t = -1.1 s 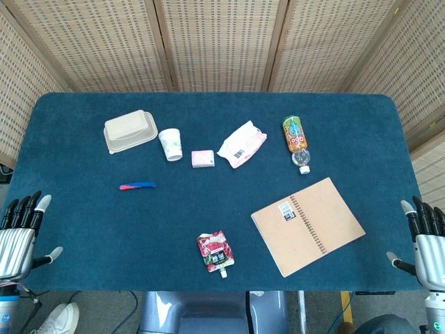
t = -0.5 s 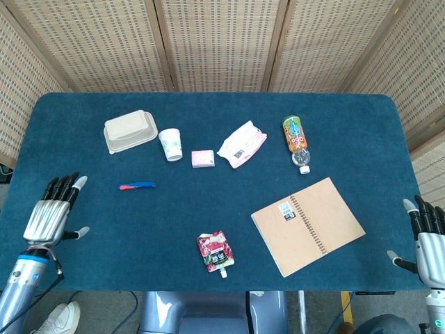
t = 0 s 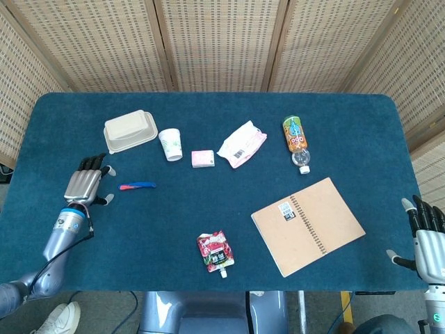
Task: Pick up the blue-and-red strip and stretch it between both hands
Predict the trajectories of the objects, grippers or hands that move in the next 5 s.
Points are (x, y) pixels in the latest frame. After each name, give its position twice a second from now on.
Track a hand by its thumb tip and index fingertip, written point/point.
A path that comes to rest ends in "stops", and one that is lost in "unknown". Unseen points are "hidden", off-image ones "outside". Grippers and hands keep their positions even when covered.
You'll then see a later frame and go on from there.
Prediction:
blue-and-red strip: (137, 185) (137, 185) (137, 185) (137, 186) (138, 187) (139, 186) (141, 186) (172, 184) (211, 192) (235, 199) (246, 202)
left robot hand: (112, 196)/(114, 174) (119, 193)/(121, 177) (125, 190)/(126, 180) (126, 191)/(127, 183) (127, 192)/(128, 185) (128, 191)/(128, 185) (130, 190)/(131, 184) (161, 188)/(163, 182) (202, 196)/(204, 189) (225, 202)/(227, 196) (236, 206)/(238, 199)
right robot hand: (388, 251)/(403, 200) (385, 252)/(399, 200) (384, 251)/(398, 201) (383, 252)/(396, 201) (382, 253)/(395, 202) (381, 253)/(393, 202) (380, 253)/(391, 202) (357, 245)/(364, 200) (316, 230)/(313, 197) (284, 217)/(280, 190) (265, 212)/(261, 195)

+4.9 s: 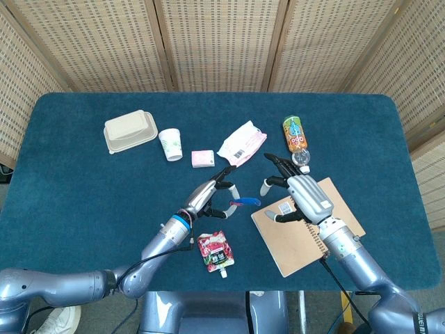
blue-and-red strip: (245, 202) (248, 204) (250, 205) (250, 206) (252, 206) (250, 203) (245, 196) (230, 186) (227, 181) (265, 193) (309, 210)
left robot hand: (235, 205)/(237, 199) (238, 207)/(240, 201) (239, 208)/(241, 202) (240, 209)/(243, 203) (241, 209)/(243, 203) (237, 205)/(239, 200) (215, 192)/(217, 188) (164, 174)/(166, 170) (101, 158)/(103, 154) (44, 147)/(46, 142) (14, 143)/(15, 138)
right robot hand: (266, 212)/(262, 194) (262, 211)/(258, 197) (259, 211)/(256, 200) (258, 211)/(256, 202) (258, 210)/(257, 202) (260, 207)/(258, 201) (272, 205)/(269, 198) (296, 202)/(292, 196) (323, 201)/(319, 197) (356, 199)/(352, 194) (382, 195)/(378, 190)

